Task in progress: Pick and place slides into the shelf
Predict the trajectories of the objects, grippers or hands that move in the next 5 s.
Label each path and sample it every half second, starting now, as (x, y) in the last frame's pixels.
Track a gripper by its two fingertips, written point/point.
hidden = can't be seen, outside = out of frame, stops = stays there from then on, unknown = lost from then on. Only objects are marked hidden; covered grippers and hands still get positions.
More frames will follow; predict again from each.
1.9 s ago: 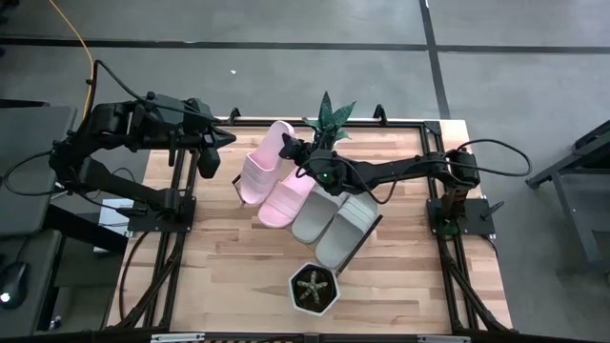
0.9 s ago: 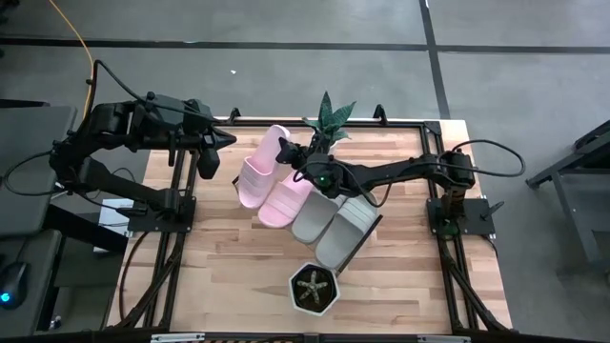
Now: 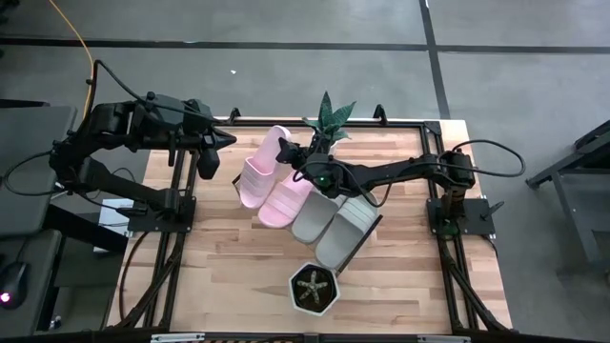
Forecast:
robot's right gripper: (280, 138)/(284, 140) (280, 139)/(284, 141) (283, 140)/(288, 141) (283, 143)/(288, 144) (281, 143)/(290, 144) (285, 145)/(295, 146) (294, 148)/(304, 149) (286, 160)/(296, 158) (294, 157)/(302, 151) (303, 184)/(308, 178) (301, 185)/(306, 177)

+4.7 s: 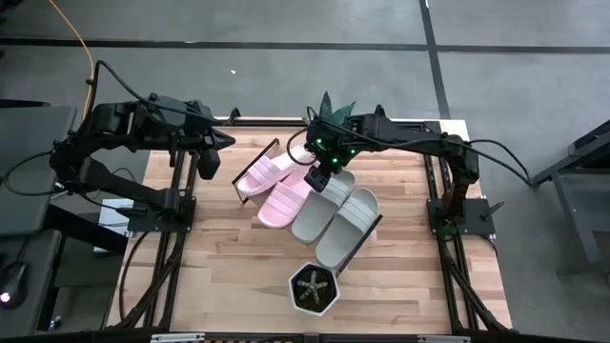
robot's left gripper: (234, 141)/(234, 142) (234, 141)/(234, 141) (232, 144)/(232, 144) (231, 148)/(231, 148) (235, 172)/(235, 172) (239, 178)/(239, 178) (240, 178)/(240, 179) (246, 176)/(244, 187) (251, 171)/(249, 187) (253, 175)/(252, 186) (257, 169)/(256, 179)
robot's right gripper: (311, 181)/(317, 174) (296, 185)/(302, 177) (278, 167)/(285, 162) (276, 160)/(282, 155) (305, 149)/(312, 141) (339, 130)/(347, 123) (345, 129)/(355, 121) (346, 130)/(355, 122) (347, 133)/(356, 125) stops

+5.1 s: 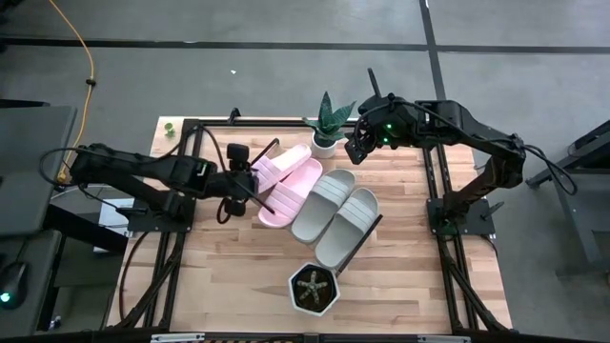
robot's left gripper: (257, 170)/(257, 181) (256, 167)/(255, 176) (255, 171)/(255, 172) (257, 166)/(257, 166) (251, 156)/(251, 157) (251, 162)/(251, 162) (256, 177)/(256, 178) (259, 187)/(259, 190) (258, 189)/(258, 192) (259, 183)/(258, 197) (257, 174)/(257, 192)

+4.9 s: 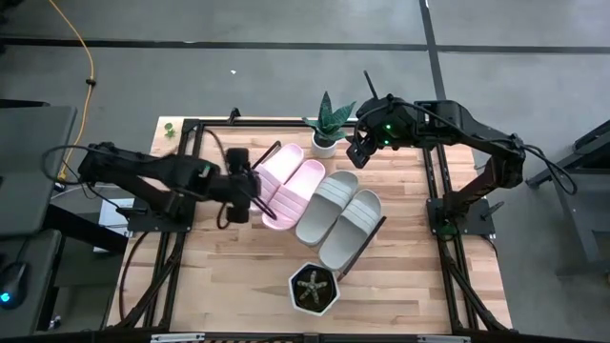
robot's left gripper: (259, 175)/(258, 192) (242, 168)/(245, 185) (227, 160)/(227, 161) (229, 173)/(230, 173) (229, 183)/(229, 183) (229, 194)/(229, 194) (230, 192)/(230, 192) (230, 194)/(230, 194) (236, 191)/(236, 191) (238, 201)/(238, 201) (238, 210)/(238, 210)
robot's right gripper: (347, 139)/(355, 129) (383, 135)/(387, 125) (389, 147)/(389, 146) (371, 163)/(371, 163) (373, 173)/(373, 173) (375, 186)/(375, 186) (373, 196)/(373, 196) stops

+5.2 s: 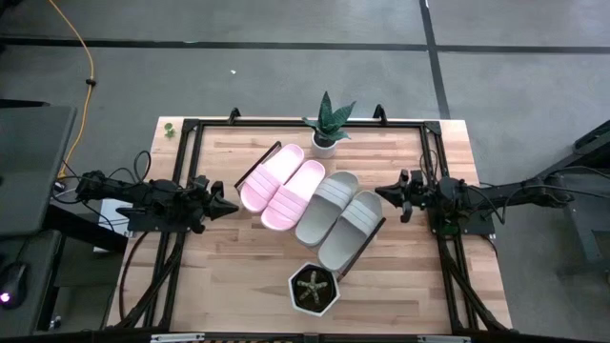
robot's left gripper: (238, 210)/(238, 210) (237, 218)/(237, 218) (241, 221)/(241, 221) stops

